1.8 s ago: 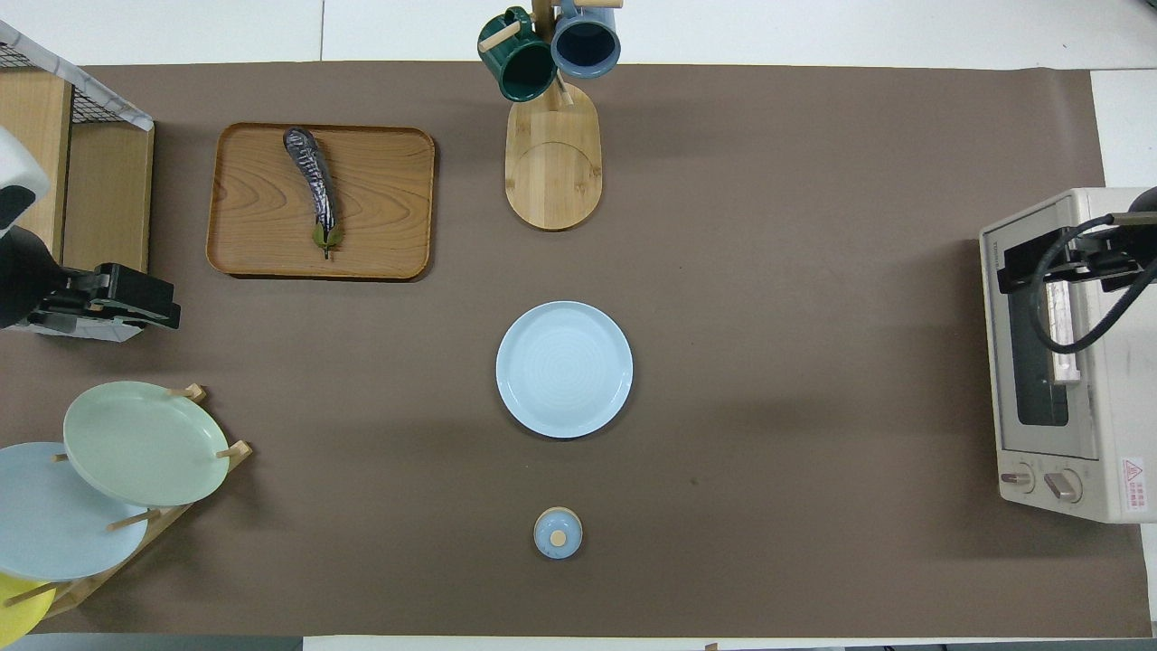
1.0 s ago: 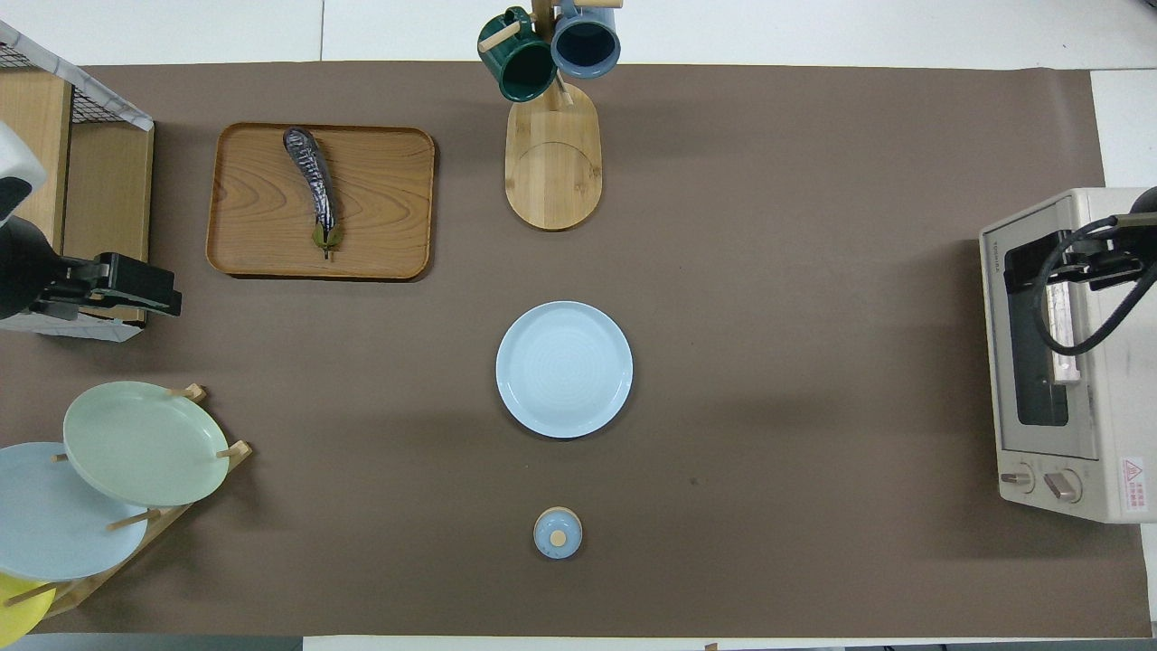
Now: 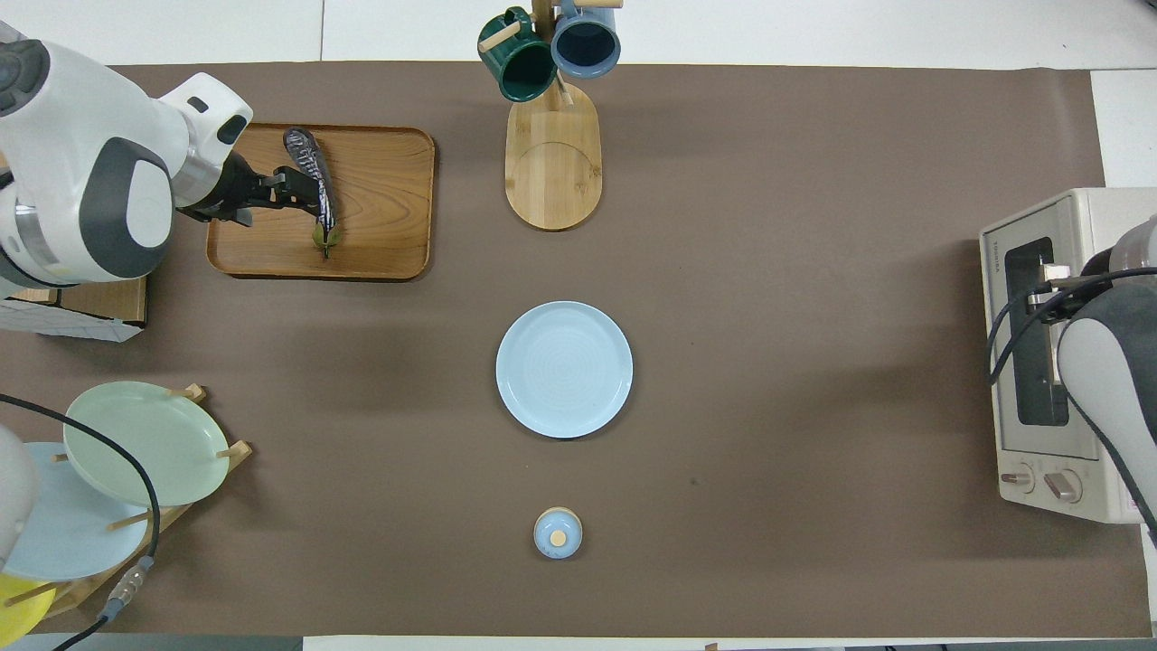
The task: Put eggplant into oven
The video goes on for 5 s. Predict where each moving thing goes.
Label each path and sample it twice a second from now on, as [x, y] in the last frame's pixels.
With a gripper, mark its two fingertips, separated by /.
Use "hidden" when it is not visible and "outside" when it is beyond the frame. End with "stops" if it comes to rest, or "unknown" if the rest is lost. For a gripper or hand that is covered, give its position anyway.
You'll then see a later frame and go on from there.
purple eggplant: [315, 186] [315, 186] [315, 186] [315, 186] [324, 193] [454, 276] [539, 340] [558, 356] stops
oven door with glass window: [1039, 331] [1039, 331] [993, 332] [959, 335] [943, 338] stops
robot's left gripper: [311, 204]/[247, 215] [349, 190]/[290, 203] [353, 202]/[298, 215] [333, 207]/[317, 210] [323, 200]/[305, 205] [490, 295]/[472, 299] [565, 365]/[548, 367] [572, 371]/[551, 374] [467, 288]/[395, 300] [246, 246]/[168, 256] [203, 291]/[116, 299]
robot's right gripper: [1049, 312]/[1048, 312] [1060, 316]/[1060, 316] [972, 320]/[972, 320] [897, 326]/[896, 326] [873, 330]/[872, 330] [863, 337]/[863, 337] [843, 334]/[842, 334] [804, 332]/[791, 333] [808, 348]/[788, 349] [635, 366]/[612, 369] [513, 382]/[491, 386]

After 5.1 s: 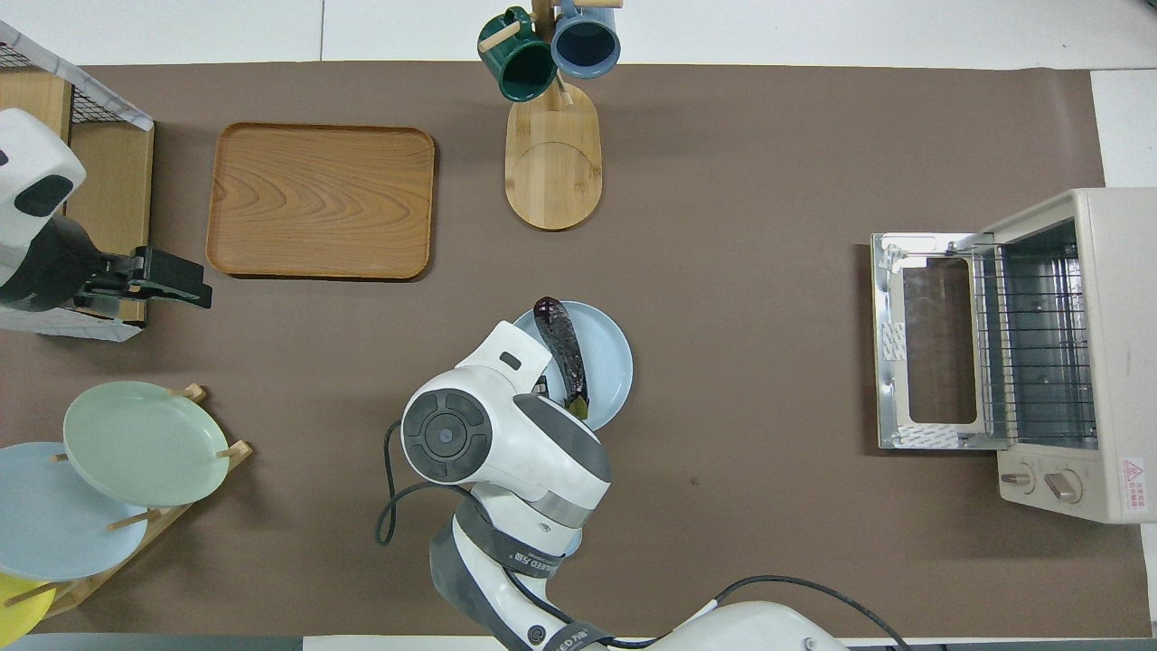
purple eggplant: [564, 362] [573, 361] [616, 357] [795, 334] hidden hidden hidden hidden hidden hidden hidden
light blue plate: [564, 369] [571, 369] [607, 369] [784, 345] hidden [1029, 329] [1024, 340] [1026, 348] hidden hidden hidden
robot's left gripper: [199, 295]/[111, 302] [193, 310]/[99, 312] [185, 298]/[88, 299] stops
robot's right gripper: [510, 385]/[488, 388] [512, 396]/[492, 402] [533, 388]/[531, 389] [705, 338]/[703, 338] [901, 325]/[899, 325] [969, 332]/[967, 333] [956, 354]/[954, 354] [985, 354]/[959, 360] [878, 324]/[877, 325] [864, 333]/[864, 333] [865, 339]/[865, 339]

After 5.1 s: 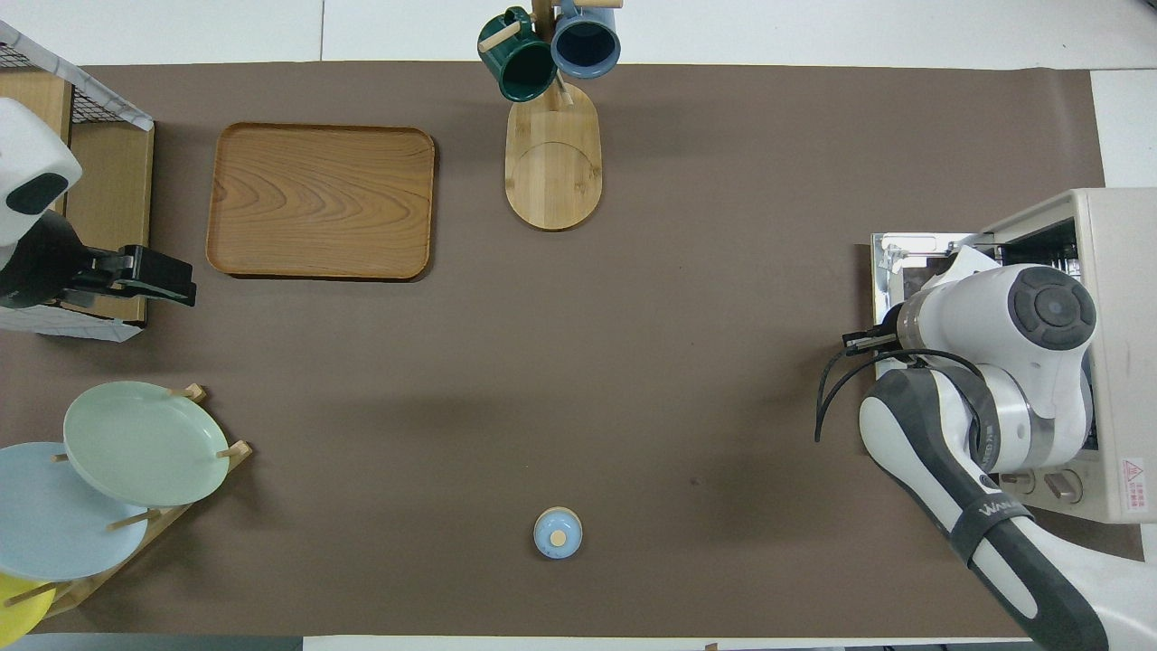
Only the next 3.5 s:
oven door with glass window: [936, 340] [943, 338] [976, 333] [1008, 332] [1039, 331] stops
robot's right gripper: [865, 339]/[865, 339] [877, 334]/[876, 334] [938, 316]/[937, 317] [1033, 312]/[1032, 312] [1077, 315]/[1060, 321] [1092, 300]/[1003, 315] [1067, 301]/[974, 317] [1088, 295]/[994, 306]

